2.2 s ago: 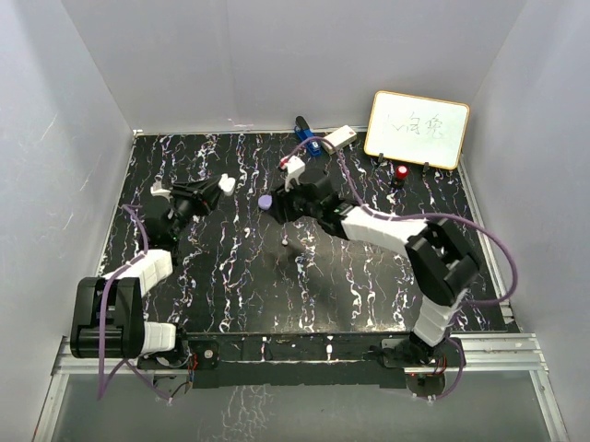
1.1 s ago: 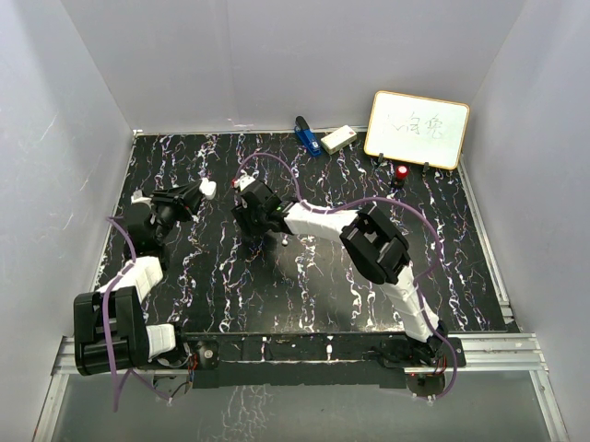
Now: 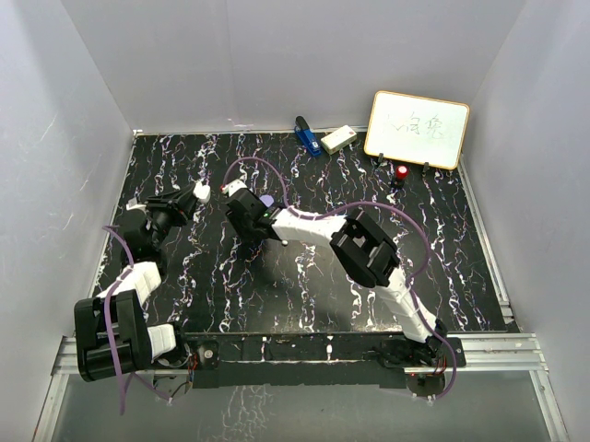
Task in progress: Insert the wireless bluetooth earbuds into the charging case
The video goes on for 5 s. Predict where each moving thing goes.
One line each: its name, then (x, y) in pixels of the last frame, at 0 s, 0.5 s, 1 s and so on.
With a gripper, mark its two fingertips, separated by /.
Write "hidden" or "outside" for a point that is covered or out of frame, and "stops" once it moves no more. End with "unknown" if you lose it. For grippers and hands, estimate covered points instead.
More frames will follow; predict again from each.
white charging case: (202, 192) (200, 191) (199, 191) (206, 188) (230, 186) (262, 192) (278, 195) (282, 194) stops
robot's left gripper: (197, 189)/(194, 185) (196, 189)/(193, 185) (195, 189)/(192, 185) (200, 190)/(197, 185) (234, 184)/(232, 179) (260, 183)/(259, 178) (278, 193)/(277, 188) (282, 191)/(281, 186) stops
robot's right gripper: (243, 234)/(252, 228) (243, 232)/(250, 228) (245, 231)/(249, 228) (270, 219)/(274, 217) (280, 181)/(284, 179) (285, 184)/(289, 180) (284, 184)/(288, 180) (282, 188)/(286, 183) stops

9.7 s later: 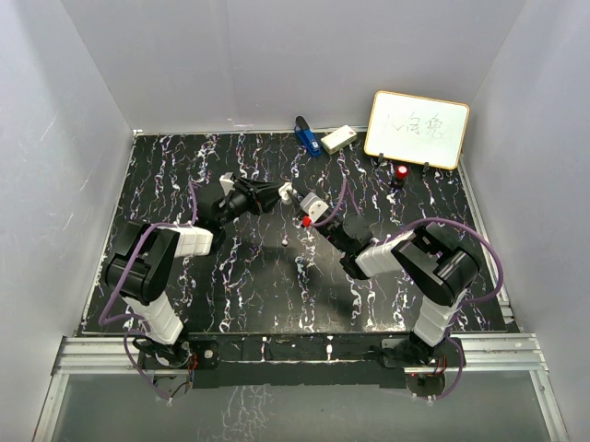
robot's right gripper: (288, 189)/(291, 185) (288, 191)/(292, 187) (289, 192)/(292, 187) (289, 191)/(292, 187) (282, 192)/(293, 180) (288, 161)/(309, 148) (286, 192)/(307, 180) (287, 201)/(308, 190) (286, 197)/(307, 186) (287, 193)/(308, 184) (288, 191)/(309, 182)

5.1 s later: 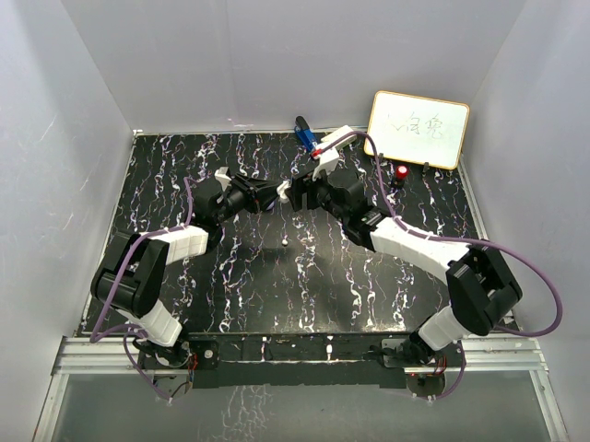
white charging case: (284, 191) (283, 191) (282, 190) (282, 190) (257, 189) (244, 185) (241, 185) (240, 186) (238, 188) stops
white earbud: hidden hidden hidden hidden (255, 188) (246, 185) (243, 184) (241, 185) (240, 187) stops
robot's left gripper: (283, 188)/(282, 183) (283, 188)/(282, 183) (283, 187)/(282, 182) (282, 186)/(282, 181) (255, 186)/(253, 182) (240, 181)/(237, 177) (236, 182)/(234, 178) (237, 186)/(235, 181) (235, 186)/(233, 181) stops
robot's right gripper: (286, 190)/(308, 181) (285, 190)/(306, 181) (282, 188)/(303, 179) (277, 179)/(299, 169) (290, 195)/(310, 187) (281, 238)/(297, 228) (275, 242)/(292, 232) (274, 249)/(291, 240) (270, 251)/(287, 242) (267, 251)/(284, 242) (262, 248)/(278, 239)

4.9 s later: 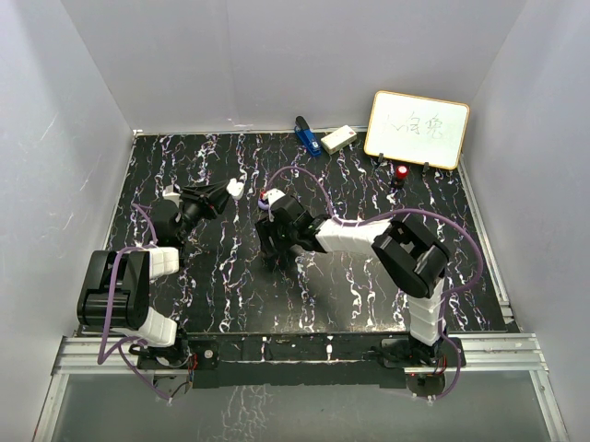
white charging case: (235, 189) (235, 189) (234, 189) (234, 189) (234, 189) (235, 189) (235, 188) (239, 188) (260, 191) (281, 193) (287, 194)
white earbud: (237, 188) (236, 188) (236, 188) (236, 188) (236, 188) (237, 188) (237, 187) (241, 187) (262, 190) (283, 192) (289, 193)
white earbud: hidden hidden (285, 242) hidden hidden hidden hidden hidden hidden (294, 178) (292, 181)
robot's left gripper: (231, 185)/(229, 181) (230, 185)/(228, 181) (230, 186)/(228, 181) (230, 186)/(228, 181) (230, 186)/(228, 181) (231, 186)/(228, 181) (231, 186)/(228, 181) (236, 184)/(234, 180) (269, 185)/(267, 181) (281, 190)/(280, 185) (286, 191)/(284, 186)
robot's right gripper: (262, 248)/(279, 240) (267, 232)/(283, 225) (274, 235)/(290, 228) (276, 239)/(289, 233) (276, 240)/(287, 234) (276, 239)/(285, 235) (280, 238)/(284, 236) (289, 201)/(293, 199) (294, 184)/(298, 182) (292, 177)/(295, 174) (290, 180)/(293, 177)

